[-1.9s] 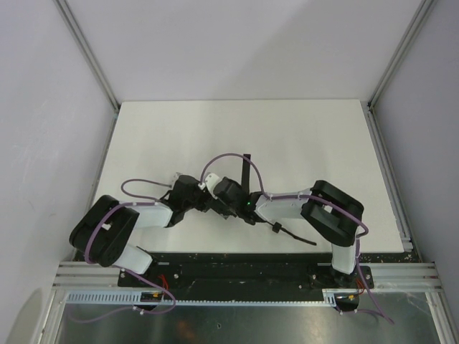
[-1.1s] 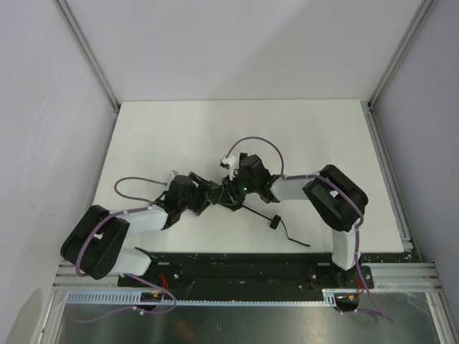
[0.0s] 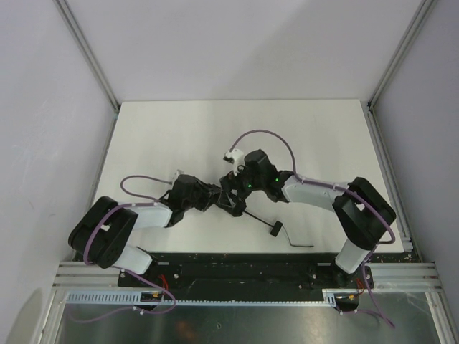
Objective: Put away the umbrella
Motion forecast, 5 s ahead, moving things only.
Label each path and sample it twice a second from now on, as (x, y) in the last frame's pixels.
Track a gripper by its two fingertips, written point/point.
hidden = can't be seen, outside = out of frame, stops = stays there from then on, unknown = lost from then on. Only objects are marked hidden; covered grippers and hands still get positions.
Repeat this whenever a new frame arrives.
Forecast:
robot's right gripper: (219, 201)/(232, 189) (218, 208)/(228, 193) (222, 201)/(225, 196) (219, 202)/(222, 198) (220, 200)/(222, 199) (222, 204)/(235, 195) (221, 209)/(234, 194) (225, 198)/(228, 195) (223, 198)/(226, 195) (224, 199)/(226, 197) (224, 204)/(237, 195)

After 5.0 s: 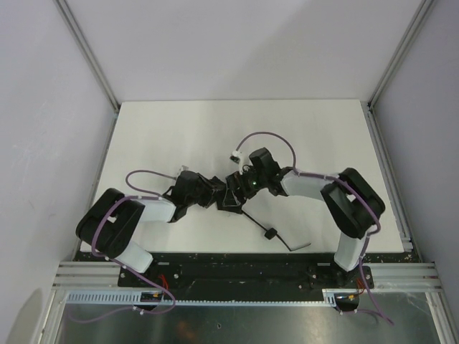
robot's left gripper: (219, 197)/(224, 190) (219, 197)/(224, 190) (217, 195)/(222, 188) (200, 201)/(211, 185) (203, 200)/(214, 183) (208, 193)/(213, 186) (210, 194)/(212, 190) (209, 196)/(211, 191) (203, 199)/(211, 186) (203, 201)/(214, 185) (209, 195)/(213, 190)
robot's right gripper: (224, 204)/(237, 195) (222, 206)/(235, 190) (224, 201)/(232, 192) (220, 200)/(226, 192) (219, 201)/(224, 194) (217, 201)/(223, 195) (217, 207)/(229, 195) (218, 206)/(224, 198) (218, 202)/(221, 197) (217, 206)/(220, 204) (217, 206)/(221, 205)

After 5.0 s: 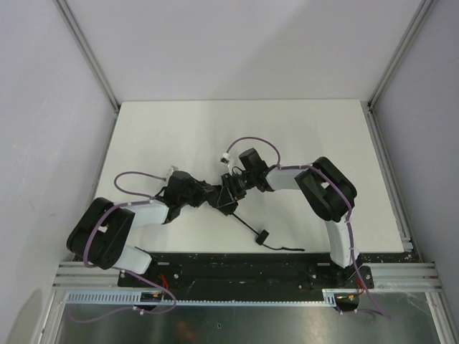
black folding umbrella: (225, 204) (225, 204) (226, 204) (228, 202) (228, 203) (227, 204) (226, 203) (228, 203) (229, 200) (236, 191) (237, 190)
robot's left gripper: (209, 195)/(213, 190) (209, 196)/(213, 190) (209, 195)/(213, 189) (208, 199)/(218, 184) (216, 193)/(218, 190) (215, 195)/(219, 190) (211, 197)/(216, 190) (204, 209)/(215, 193) (208, 206)/(216, 188) (207, 200)/(212, 184) (217, 182)/(223, 164)
robot's right gripper: (217, 206)/(221, 205) (214, 212)/(227, 199) (219, 205)/(224, 199) (218, 205)/(222, 202) (220, 205)/(224, 203) (218, 209)/(230, 200) (221, 207)/(226, 201) (224, 209)/(229, 205) (220, 208)/(224, 203) (231, 194)/(236, 190) (233, 193)/(238, 188)

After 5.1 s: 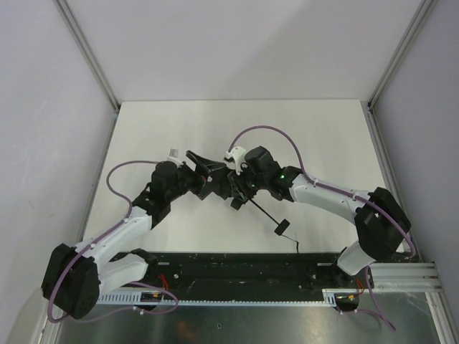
black folding umbrella: (237, 190) (235, 189) (234, 188) (236, 184) (230, 160) (218, 143) (206, 127) (200, 121) (201, 121) (206, 121) (211, 124)
robot's left gripper: (219, 183)/(225, 165) (220, 185)/(228, 166) (220, 178)/(224, 168) (221, 170)/(223, 165) (211, 146)/(211, 142) (190, 118)/(188, 118) (169, 100)/(163, 103) (170, 106)/(163, 108) (170, 106)/(163, 108) (181, 105)/(173, 105) (191, 105)/(181, 104)
robot's right gripper: (233, 193)/(238, 188) (229, 193)/(233, 188) (225, 196)/(229, 190) (219, 197)/(235, 186) (252, 157)/(266, 149) (294, 151)/(310, 152) (239, 219)/(246, 194) (184, 203)/(205, 175) (195, 172)/(212, 154) (183, 176)/(183, 176) (183, 171)/(183, 171)

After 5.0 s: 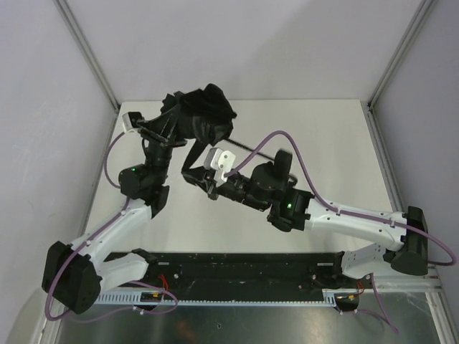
black folding umbrella: (211, 123) (212, 131) (214, 138) (216, 137) (210, 132) (204, 130) (207, 133) (206, 133) (203, 125) (201, 118) (203, 118)
robot's left gripper: (191, 104)/(181, 104) (192, 116)/(182, 114) (191, 108)/(182, 107) (194, 104)/(187, 104) (192, 107)/(188, 108) (178, 108)/(180, 111) (183, 111)/(186, 113) (184, 113)/(187, 116) (181, 107)/(183, 109) (168, 98)/(167, 101) (174, 101)/(169, 103)
robot's right gripper: (182, 171)/(182, 171) (194, 171)/(195, 168) (202, 226)/(217, 199) (229, 233)/(245, 206) (207, 237)/(220, 205) (226, 157)/(244, 144) (214, 138)/(221, 134) (225, 129)/(225, 129) (201, 128)/(201, 128) (176, 127)/(176, 127) (205, 123)/(205, 123)

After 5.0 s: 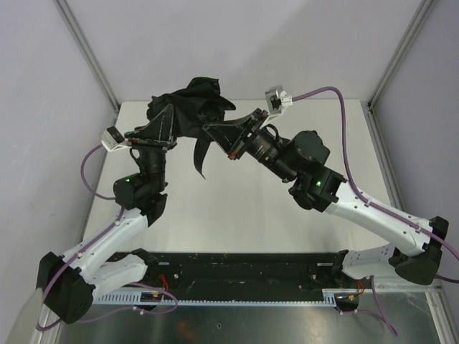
black folding umbrella: (203, 118) (207, 118) (208, 118) (206, 115) (208, 113) (212, 112) (215, 112) (225, 122) (237, 153) (236, 169) (235, 181)
robot's left gripper: (174, 102)/(170, 103) (179, 103)/(175, 104) (180, 102)/(176, 104) (175, 97)/(173, 98) (180, 89)/(175, 91) (185, 90)/(180, 91) (187, 90)/(182, 91) (202, 95)/(195, 96) (225, 135)/(216, 132) (221, 150)/(219, 145) (220, 163)/(221, 156)
robot's right gripper: (206, 123)/(206, 123) (211, 125)/(218, 121) (228, 138)/(246, 127) (321, 118)/(348, 124) (269, 146)/(272, 165) (228, 155)/(221, 177) (215, 163)/(212, 172) (214, 145)/(214, 145) (238, 113)/(238, 113) (240, 118)/(240, 118) (226, 149)/(226, 149)

